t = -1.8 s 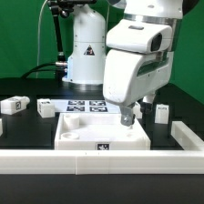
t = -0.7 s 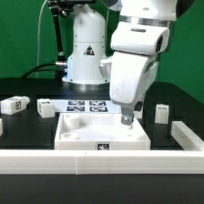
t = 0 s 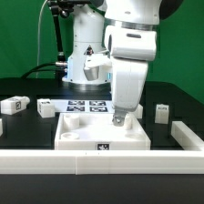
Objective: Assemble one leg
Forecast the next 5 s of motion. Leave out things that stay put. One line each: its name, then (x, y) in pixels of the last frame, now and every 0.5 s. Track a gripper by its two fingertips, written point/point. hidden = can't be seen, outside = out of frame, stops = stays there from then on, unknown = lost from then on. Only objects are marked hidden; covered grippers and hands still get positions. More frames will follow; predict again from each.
white square tabletop: (101, 132) (101, 132) (101, 132) (101, 132) (101, 132) (100, 132) (111, 132) (131, 135) (144, 138) stops
gripper: (118, 123)/(116, 110) (107, 120)/(104, 108) (108, 121)/(105, 110) (105, 128)/(103, 116) (104, 125)/(103, 118) (104, 122)/(104, 121) (110, 123)/(110, 121) (132, 126)/(132, 125) (140, 129)/(140, 128) (141, 132)/(138, 126) (142, 136)/(136, 123)

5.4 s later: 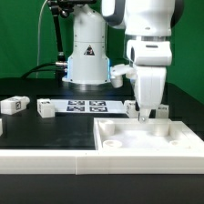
gripper: (144, 122)/(139, 111) (146, 102)/(143, 95) (140, 100)/(151, 95) (140, 100)/(163, 97) (138, 101)/(167, 99) (143, 102)/(174, 100) (145, 102)/(175, 101) (142, 101)/(172, 100) (150, 99)/(180, 98) (147, 108)/(176, 108) (149, 113)/(177, 113)

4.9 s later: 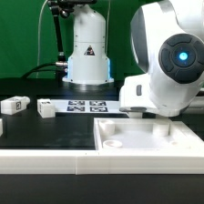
white tagged table leg: (162, 114) hidden hidden hidden hidden (162, 93) (144, 82) (142, 81) (157, 89) (166, 95) (173, 96)
gripper: (149, 113)/(177, 113) (150, 116)/(177, 116) (157, 116)/(170, 116) (157, 115)/(170, 115) (157, 90)/(170, 89) (159, 97)/(173, 96) (131, 75)/(146, 73) (130, 75)/(146, 74) (153, 80)/(169, 78) (156, 83)/(173, 81) (165, 85)/(182, 83)

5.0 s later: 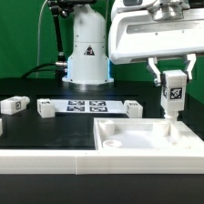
white tagged table leg: (173, 96) (178, 104) (180, 113) (181, 123) (183, 123) stops
gripper: (165, 85)/(182, 83) (169, 91)/(187, 90) (171, 103)/(189, 102) (172, 113)/(190, 111) (170, 113)/(192, 111) (162, 114)/(199, 111) (164, 110)/(202, 106) (168, 117)/outside (165, 114)/(202, 107) (164, 115)/(202, 110) (164, 114)/(201, 110)

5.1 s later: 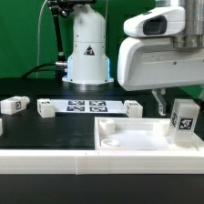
gripper: (169, 114)/(196, 111) (174, 113)/(192, 112) (174, 112)/(193, 113) (176, 110)/(192, 114) (172, 109)/(198, 116) (166, 110)/outside (162, 117)/(202, 116) (164, 117)/(200, 114) (173, 116)/(190, 115) (176, 116)/(195, 118) (178, 115)/(194, 119)

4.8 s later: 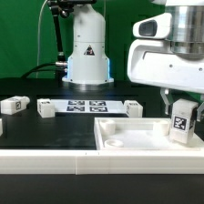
gripper: (176, 115)/(194, 119) (179, 114)/(193, 119) (169, 112)/(202, 122) (167, 113)/outside (165, 116)/(202, 115) (173, 116)/(196, 116) (174, 116)/(192, 116) (176, 115)/(195, 118) (178, 114)/(193, 119) (169, 112)/(202, 122) (165, 114)/outside

